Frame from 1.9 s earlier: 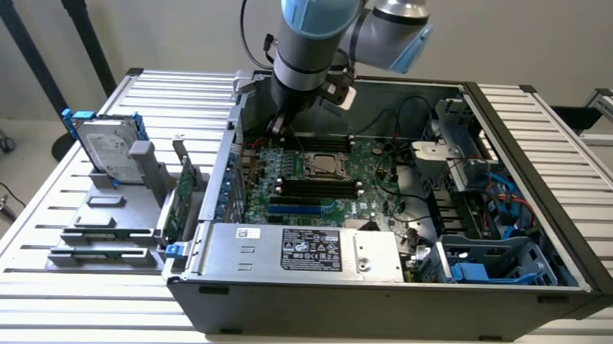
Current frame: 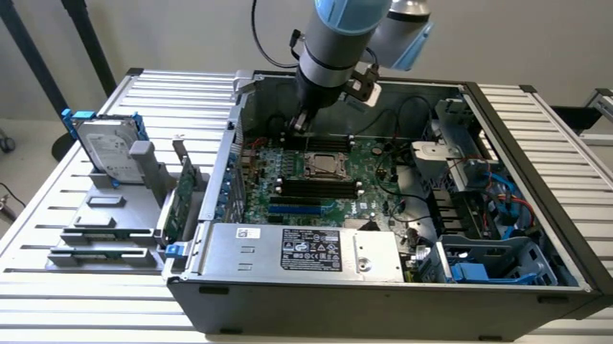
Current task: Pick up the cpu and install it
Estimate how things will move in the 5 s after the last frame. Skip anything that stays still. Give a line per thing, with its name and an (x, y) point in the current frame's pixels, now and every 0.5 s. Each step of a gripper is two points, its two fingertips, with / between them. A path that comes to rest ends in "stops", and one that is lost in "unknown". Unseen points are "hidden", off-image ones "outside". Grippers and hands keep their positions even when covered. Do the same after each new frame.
gripper: (303, 125)/(303, 124) (309, 125)/(309, 125) (310, 127)/(310, 127) (309, 131)/(309, 130) (307, 135)/(307, 134) (306, 138)/(307, 138) (306, 141)/(306, 141) stops

